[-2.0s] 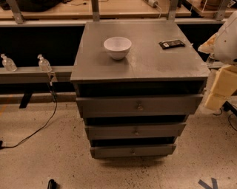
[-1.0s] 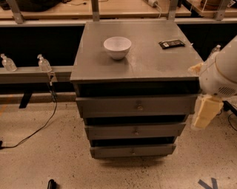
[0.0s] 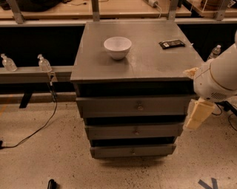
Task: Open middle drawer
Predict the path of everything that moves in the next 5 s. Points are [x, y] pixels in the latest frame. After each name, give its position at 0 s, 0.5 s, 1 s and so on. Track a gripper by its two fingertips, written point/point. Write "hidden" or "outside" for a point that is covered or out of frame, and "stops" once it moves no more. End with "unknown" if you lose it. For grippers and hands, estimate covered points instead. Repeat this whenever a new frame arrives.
robot gripper: [183, 72]/[187, 130] [170, 88]/[170, 140] [159, 99]/[153, 147] [158, 100]/[152, 148] [158, 102]/[152, 148] [170, 115]/[166, 160] [179, 123]/[177, 167] [173, 120]/[174, 164] [166, 118]/[171, 161] [162, 119]/[169, 160] [160, 119]/[164, 158]

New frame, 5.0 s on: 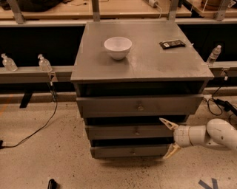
grey drawer with round knob: [135, 128] [135, 128] [135, 128] [135, 128] [135, 128] [135, 131] [136, 134] stops
robot gripper: [160, 119]/[164, 158] [162, 117]/[164, 153] [163, 116]/[163, 149] [162, 116]/[161, 146] [158, 118]/[159, 145] [157, 123]/[157, 142] [156, 130]/[156, 139] [156, 130]/[156, 142] [157, 129]/[163, 156] [159, 131]/[171, 167] [159, 139]/[172, 171]

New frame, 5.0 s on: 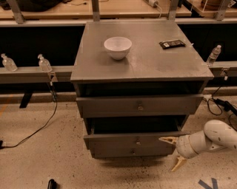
robot gripper: [159, 139]/[172, 171] [156, 132]/[168, 166] [153, 126]/[161, 158] [152, 126]/[159, 154] [151, 128]/[157, 151] [154, 130]/[159, 154] [157, 132]/[162, 156] [159, 136]/[164, 158] [159, 136]/[164, 156] [159, 137]/[164, 156] [160, 138]/[166, 159]

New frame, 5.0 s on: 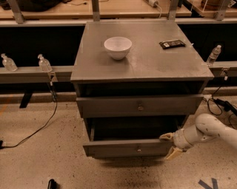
robot gripper: [160, 138]/[166, 159] [159, 135]/[168, 161] [156, 127]/[168, 164] [145, 122]/[156, 159] [140, 122]/[149, 153] [145, 129]/[152, 154] [149, 131]/[155, 157] [153, 136]/[160, 163] [158, 138]/[166, 169] [159, 141]/[167, 170] [160, 143]/[168, 172]

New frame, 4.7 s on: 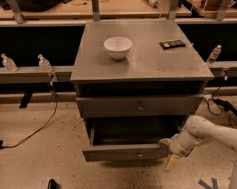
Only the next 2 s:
robot gripper: [159, 142]/[167, 171] [160, 143]/[168, 172] [161, 144]/[168, 174] [158, 135]/[164, 166] [154, 126]/[159, 159]

